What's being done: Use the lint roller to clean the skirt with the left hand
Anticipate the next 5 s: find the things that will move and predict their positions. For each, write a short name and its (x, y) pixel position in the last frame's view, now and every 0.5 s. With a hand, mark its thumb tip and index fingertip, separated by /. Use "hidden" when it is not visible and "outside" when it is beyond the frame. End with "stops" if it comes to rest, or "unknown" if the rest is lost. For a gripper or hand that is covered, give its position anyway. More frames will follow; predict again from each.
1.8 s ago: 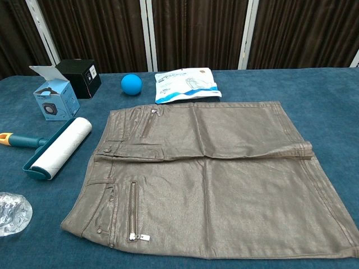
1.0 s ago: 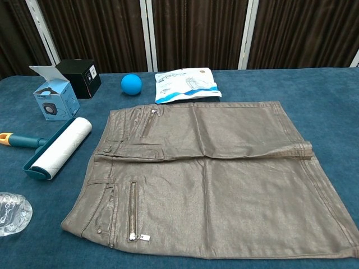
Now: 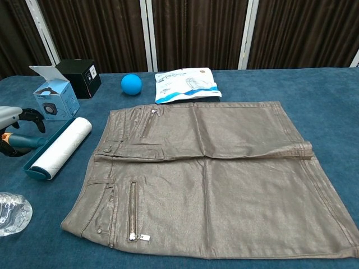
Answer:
teal and white lint roller: (52, 147) (52, 147) (53, 146) (72, 118) (89, 113) (115, 130) (145, 149) (188, 173) (209, 183) (162, 156) (127, 136)
left robot hand: (30, 150)/(44, 132) (35, 148)/(45, 137) (35, 149)/(44, 140) (53, 117)/(62, 108) (69, 108)/(80, 100) (97, 121)/(107, 114) (128, 135)/(137, 130) (171, 157)/(179, 151) (191, 165)/(201, 160) (144, 143)/(153, 138) (110, 127)/(119, 121)

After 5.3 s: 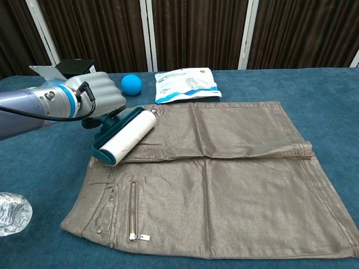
teal and white lint roller: (118, 130) (166, 153) (197, 169) (168, 155) (109, 129) (134, 139) (196, 168) (169, 156) (123, 141) (78, 130) (55, 140)
left robot hand: (102, 122)/(111, 116) (148, 142)/(158, 138) (178, 158)/(187, 154) (149, 145)/(159, 140) (92, 121)/(102, 116) (117, 130)/(126, 124) (177, 156)/(188, 151) (150, 146)/(161, 141) (104, 137)/(114, 130) (59, 133)/(70, 124) (35, 142)/(47, 131)

